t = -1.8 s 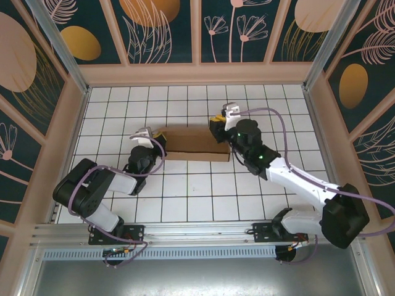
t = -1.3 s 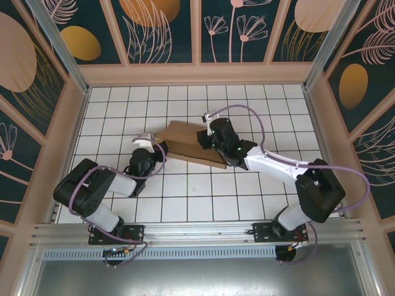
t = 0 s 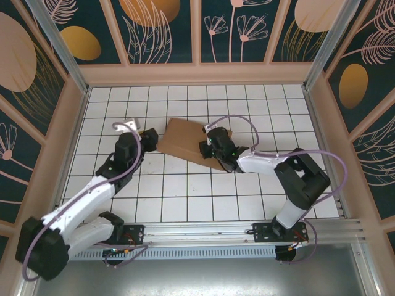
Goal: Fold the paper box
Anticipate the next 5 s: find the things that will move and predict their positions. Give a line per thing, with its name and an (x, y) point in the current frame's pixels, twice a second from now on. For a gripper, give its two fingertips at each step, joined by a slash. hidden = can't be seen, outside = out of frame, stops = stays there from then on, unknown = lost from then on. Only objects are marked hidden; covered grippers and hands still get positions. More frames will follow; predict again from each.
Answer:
brown cardboard box: (194, 144) (194, 143) (197, 143) (199, 144) (200, 145) (201, 147) stops
robot's left gripper: (145, 131)/(152, 129) (155, 118)/(164, 116) (161, 130)/(172, 128) (168, 138)/(176, 136) (164, 140)/(174, 138) (170, 143)/(176, 140) (171, 146)/(176, 144) (162, 142)/(172, 139) (162, 148)/(171, 145) (165, 145)/(172, 143) (164, 145)/(174, 143)
robot's right gripper: (203, 144)/(205, 143) (207, 132)/(210, 131) (228, 126)/(239, 129) (227, 142)/(240, 148) (225, 145)/(236, 152) (224, 150)/(230, 155) (228, 152)/(232, 155) (229, 147)/(236, 150) (231, 148)/(240, 151) (230, 148)/(237, 150) (230, 138)/(243, 144)

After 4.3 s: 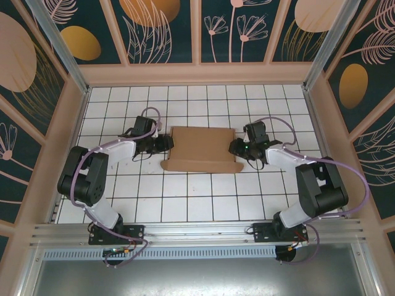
brown cardboard box: (202, 150) (202, 149) (202, 148) (200, 146) (199, 141) (198, 133) (197, 128) (196, 126) (194, 124) (193, 124) (191, 122)
robot's left gripper: (165, 147)/(172, 145) (162, 146)/(171, 143) (166, 145)/(173, 143) (168, 141)/(169, 140) (167, 140)/(168, 140) (150, 129)/(155, 126) (162, 144)/(167, 134) (167, 141)/(171, 131) (169, 141)/(173, 131) (172, 140)/(177, 130) (172, 138)/(177, 129)
robot's right gripper: (231, 149)/(237, 151) (228, 144)/(242, 150) (229, 141)/(241, 148) (230, 142)/(239, 150) (220, 141)/(225, 148) (223, 145)/(225, 150) (219, 135)/(221, 139) (216, 132)/(218, 136) (216, 131)/(219, 134) (215, 131)/(218, 135) (211, 133)/(213, 138)

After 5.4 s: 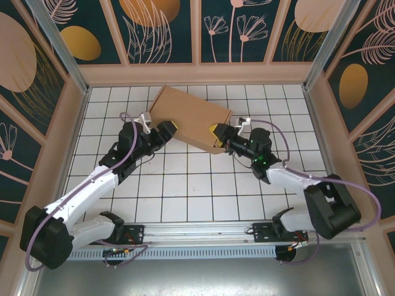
brown cardboard box: (189, 119) (191, 128) (193, 136) (193, 132) (188, 133) (187, 132) (191, 142) (198, 159) stops
robot's left gripper: (168, 132)/(175, 125) (173, 127)/(186, 135) (178, 144)/(184, 159) (179, 138)/(184, 152) (177, 136)/(180, 148) (175, 131)/(176, 139) (177, 127)/(179, 138) (184, 154)/(184, 167) (191, 157)/(193, 174) (193, 143)/(198, 166) (194, 130)/(201, 154)
robot's right gripper: (210, 129)/(212, 135) (219, 132)/(223, 138) (216, 137)/(220, 143) (216, 133)/(219, 140) (214, 135)/(215, 143) (212, 134)/(213, 141) (231, 119)/(235, 130) (246, 133)/(254, 142) (238, 137)/(248, 143) (232, 135)/(244, 140) (234, 126)/(246, 128)

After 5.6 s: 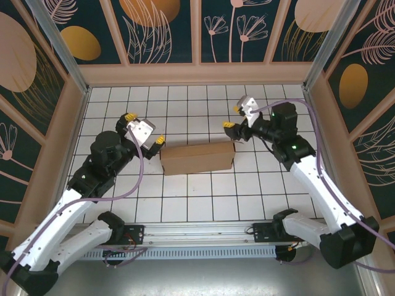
brown cardboard box: (198, 158) (198, 158) (198, 158) (198, 158) (198, 158) (199, 158) (200, 158) (200, 157) (201, 156) (201, 154) (201, 149)
robot's left gripper: (138, 117)/(160, 134) (150, 138)/(159, 155) (152, 145)/(156, 155) (154, 146)/(157, 151) (156, 150)/(156, 150) (157, 147)/(157, 147) (159, 147)/(159, 147) (158, 145)/(159, 145) (159, 145)/(159, 146) (160, 143)/(160, 143) (160, 140)/(160, 140)
robot's right gripper: (223, 123)/(233, 110) (218, 131)/(225, 114) (217, 131)/(224, 114) (219, 124)/(225, 113) (237, 129)/(245, 116) (239, 139)/(248, 129) (238, 149)/(245, 137) (240, 148)/(244, 142) (240, 152)/(243, 145) (240, 146)/(240, 145) (237, 137)/(237, 137)

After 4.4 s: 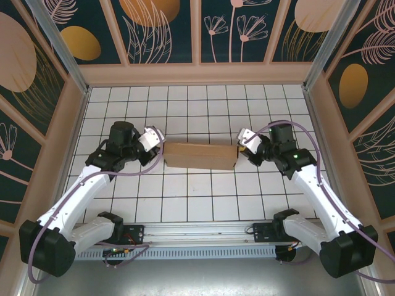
brown cardboard box: (201, 155) (201, 150) (201, 146) (202, 146) (202, 147) stops
robot's left gripper: (160, 144)/(160, 144) (161, 143)/(161, 143) (163, 138)/(163, 138) (165, 136)/(165, 136) (165, 136)/(165, 136) (163, 137)/(163, 137) stops
robot's right gripper: (240, 148)/(241, 147) (239, 140)/(239, 140) (237, 130)/(238, 130) (238, 130)/(238, 130) (239, 133)/(239, 133) (238, 134)/(238, 134) (237, 134)/(238, 134) (237, 133)/(237, 133) (237, 135)/(237, 135) stops

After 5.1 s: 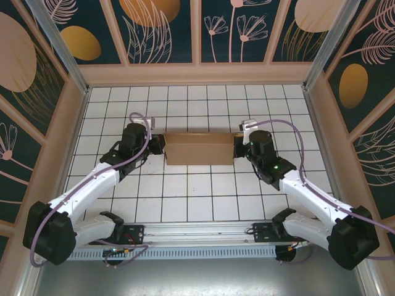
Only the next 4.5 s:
robot's left gripper: (162, 139)/(162, 139) (159, 138)/(160, 138) (161, 138)/(161, 138) (162, 138)/(162, 138) (162, 138)/(162, 138) (161, 144)/(168, 143) (160, 152)/(169, 150) (148, 142)/(163, 137) (157, 142)/(165, 138) (160, 145)/(165, 142)
robot's right gripper: (236, 137)/(237, 137) (227, 140)/(240, 135) (234, 120)/(243, 123) (229, 125)/(236, 127) (232, 131)/(236, 132) stops

